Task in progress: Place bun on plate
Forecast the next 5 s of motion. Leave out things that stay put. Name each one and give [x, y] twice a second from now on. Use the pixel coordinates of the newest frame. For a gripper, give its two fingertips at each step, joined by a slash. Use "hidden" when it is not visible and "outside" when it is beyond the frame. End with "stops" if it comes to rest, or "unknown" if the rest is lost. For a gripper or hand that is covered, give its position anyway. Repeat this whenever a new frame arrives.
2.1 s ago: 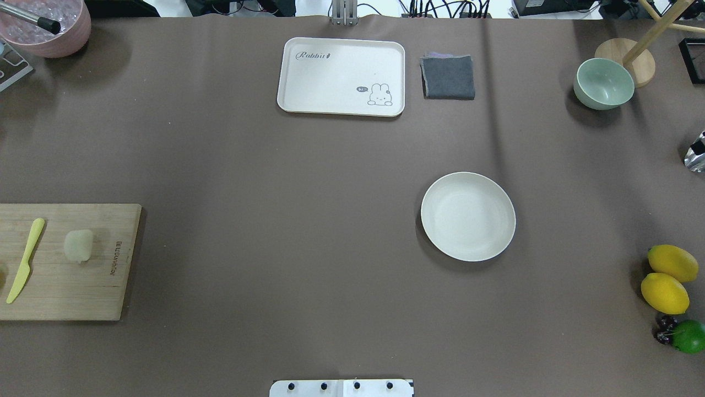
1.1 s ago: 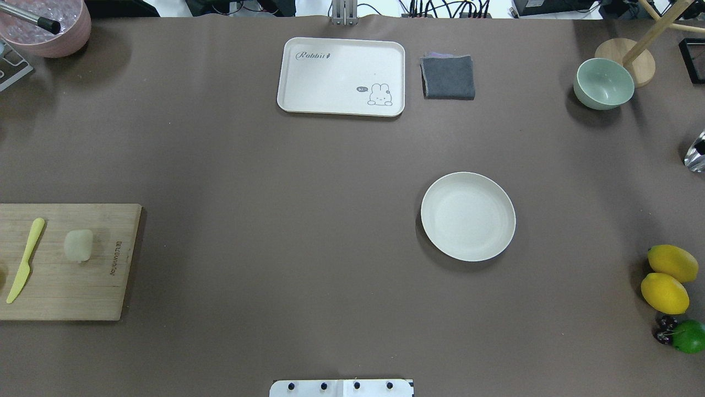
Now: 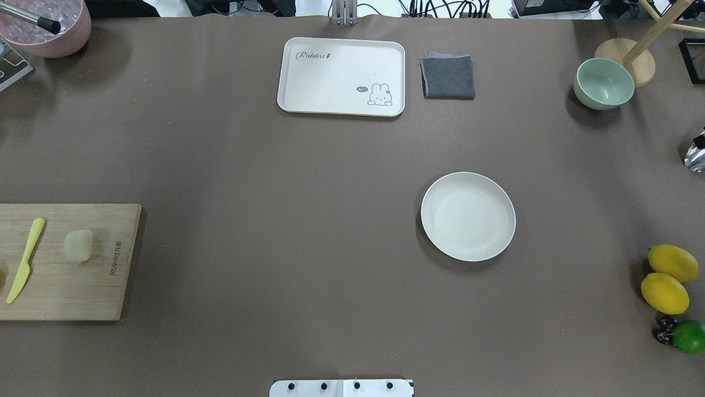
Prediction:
round white plate: [468, 216] [468, 216] [468, 216] [468, 216] [464, 215] [455, 212] [445, 209] [382, 202] [356, 204] [345, 206] [345, 206]
robot's left gripper: outside outside outside outside outside outside outside [21, 176]/[65, 170] [39, 235]/[81, 229] [52, 249]/[89, 245] [61, 250]/[85, 248]
robot's right gripper: [699, 145]/outside [674, 151]/outside [598, 174]/[638, 168] [529, 208]/[567, 204] [506, 216]/[534, 214] [499, 215]/[517, 214] [488, 206]/[491, 206] [424, 201]/[426, 201] [398, 205]/[400, 205] [387, 207]/[390, 207] [377, 200]/[403, 204]

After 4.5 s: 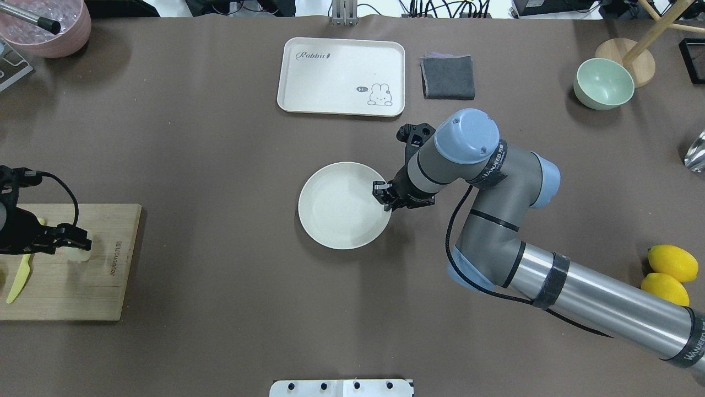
pale steamed bun: [78, 246] [77, 245] [76, 245] [105, 229] [159, 198] [259, 196] hidden hidden hidden [344, 208] [344, 208]
robot's left gripper: [53, 249]/[88, 246] [62, 250]/[85, 248] [70, 250]/[81, 249] [81, 242]/[92, 241] [149, 206]/[159, 203] [260, 197]/[272, 193] [322, 206]/[334, 202] [338, 214]/[355, 208] [334, 210]/[360, 202] [288, 184]/[329, 176] [141, 142]/[185, 149]
robot's right gripper: [387, 207]/[390, 207] [376, 199]/[404, 204] [388, 183]/[425, 191] [455, 169]/[492, 176] [526, 180]/[562, 182] [586, 188]/[622, 186] [602, 190]/[637, 187] [602, 190]/[638, 187] [602, 190]/[637, 187] [604, 186]/[640, 183] [627, 171]/[663, 169]

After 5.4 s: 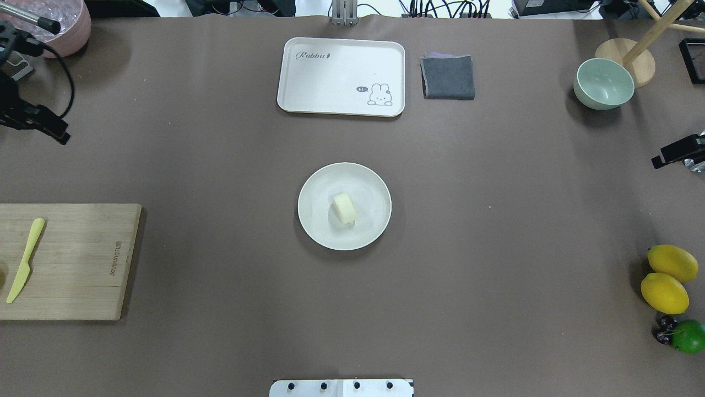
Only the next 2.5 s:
robot's left gripper: [22, 128]/[64, 142] outside outside outside stops
robot's right gripper: [657, 164]/[694, 159] [703, 159]/outside outside outside outside outside

